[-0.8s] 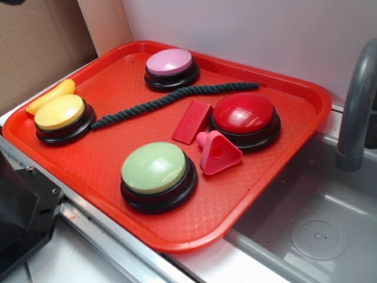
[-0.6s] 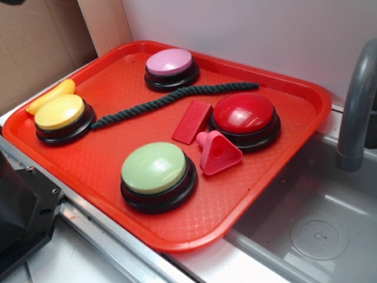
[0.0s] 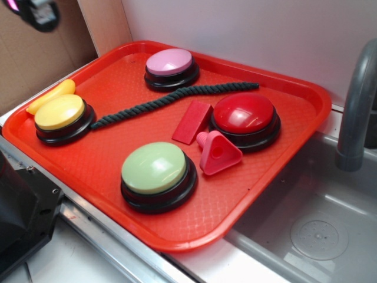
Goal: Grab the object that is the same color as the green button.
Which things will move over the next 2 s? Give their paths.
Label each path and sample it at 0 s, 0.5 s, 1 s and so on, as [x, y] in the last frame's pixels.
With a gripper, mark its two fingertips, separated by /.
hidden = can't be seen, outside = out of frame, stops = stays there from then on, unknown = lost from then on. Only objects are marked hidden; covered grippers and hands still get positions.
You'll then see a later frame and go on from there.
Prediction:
robot's right gripper: [31, 14]/[53, 25] [96, 57]/[118, 73] [123, 92]/[144, 109] [135, 105]/[155, 121] [140, 107]/[152, 115]

